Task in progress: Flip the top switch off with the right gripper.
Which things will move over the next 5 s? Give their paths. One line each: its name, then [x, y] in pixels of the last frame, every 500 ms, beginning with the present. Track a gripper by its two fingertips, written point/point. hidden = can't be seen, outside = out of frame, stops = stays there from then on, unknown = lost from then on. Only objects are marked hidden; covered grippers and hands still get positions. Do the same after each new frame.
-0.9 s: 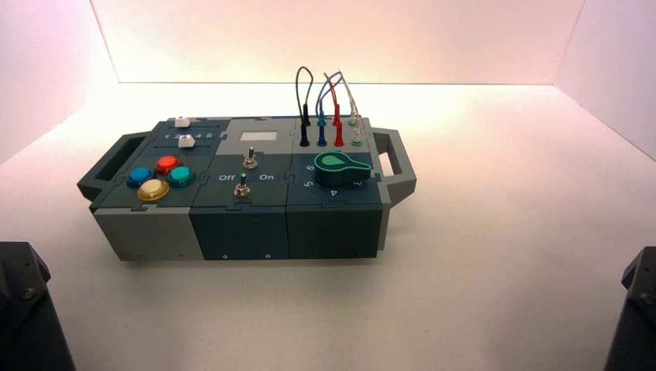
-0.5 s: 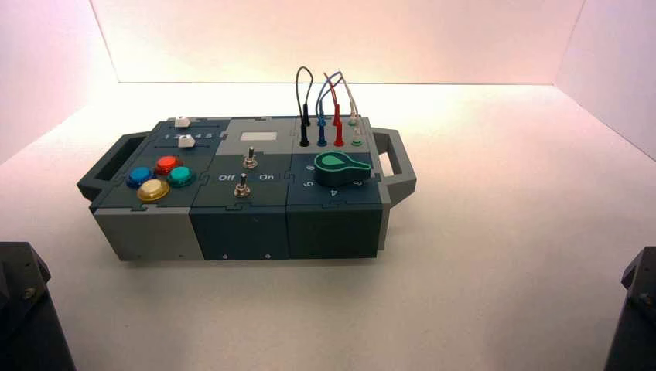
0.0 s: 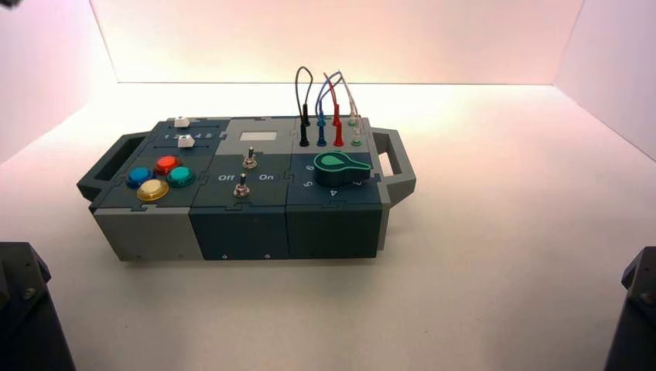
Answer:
control box with handles: [247, 188] [247, 188] [247, 188] [247, 188] [252, 188] [310, 190] [352, 193] stops
metal toggle switch: [250, 159] [250, 159] [250, 159] [250, 159] [256, 159] [310, 160] [351, 162] stops
left gripper: [7, 7]/[14, 5] [48, 79]/[57, 76] [56, 130]/[65, 128] [77, 161]/[86, 159] [94, 173]/[104, 171] [154, 160]/[162, 159] [196, 153]/[203, 152] [228, 101]/[235, 100] [257, 119]/[263, 118] [266, 145]/[273, 144] [268, 150]/[275, 149]
right gripper: outside outside outside outside outside outside outside outside outside [470, 43]/[475, 50] [418, 96]/[423, 103]

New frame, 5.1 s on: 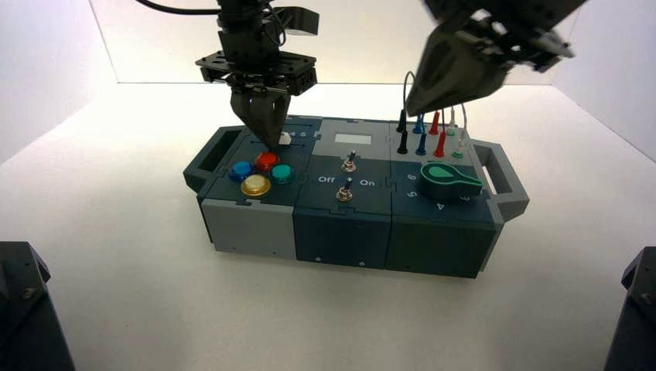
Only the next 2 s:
right gripper: [405, 110]/[410, 116] [384, 137]/[389, 141] [369, 155]/[374, 157] [361, 158]/[366, 160] [354, 157]/[359, 159]

